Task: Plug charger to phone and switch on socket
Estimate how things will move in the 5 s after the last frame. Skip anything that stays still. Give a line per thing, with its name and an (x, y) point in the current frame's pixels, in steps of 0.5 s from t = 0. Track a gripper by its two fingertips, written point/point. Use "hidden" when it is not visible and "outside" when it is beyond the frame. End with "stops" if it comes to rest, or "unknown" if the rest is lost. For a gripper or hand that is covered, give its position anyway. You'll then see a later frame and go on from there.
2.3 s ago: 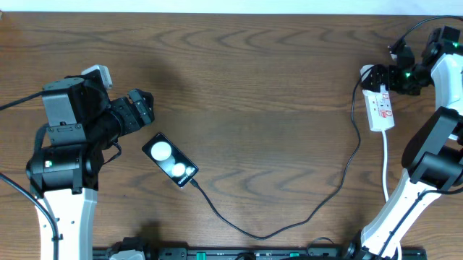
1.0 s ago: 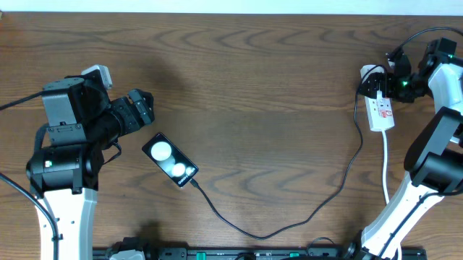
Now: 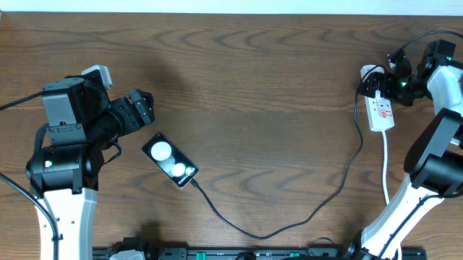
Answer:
robot's left gripper: (120, 108)/(152, 96) (121, 108)/(152, 96) (120, 108)/(152, 96) (120, 108)/(152, 96) (120, 108)/(152, 96) (121, 112)/(153, 101) (124, 118)/(159, 114) (109, 137)/(146, 134) (117, 150)/(152, 147) stops
robot's right gripper: (359, 91)/(384, 98) (403, 82)/(434, 95) (416, 56)/(456, 67) (417, 42)/outside stops

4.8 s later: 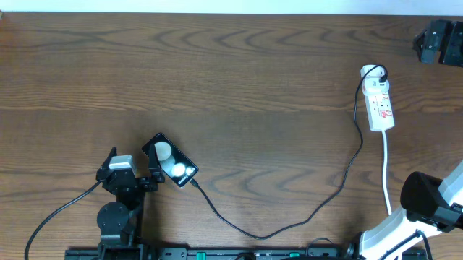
robot's right gripper: (417, 42)/outside (417, 42)/outside (417, 42)/outside (420, 26)/outside (369, 66)/(405, 69) (347, 89)/(384, 83) (342, 93)/(379, 85) (341, 117)/(385, 107) (328, 148)/(368, 141) (338, 148)/(379, 147) (339, 147)/(380, 148)

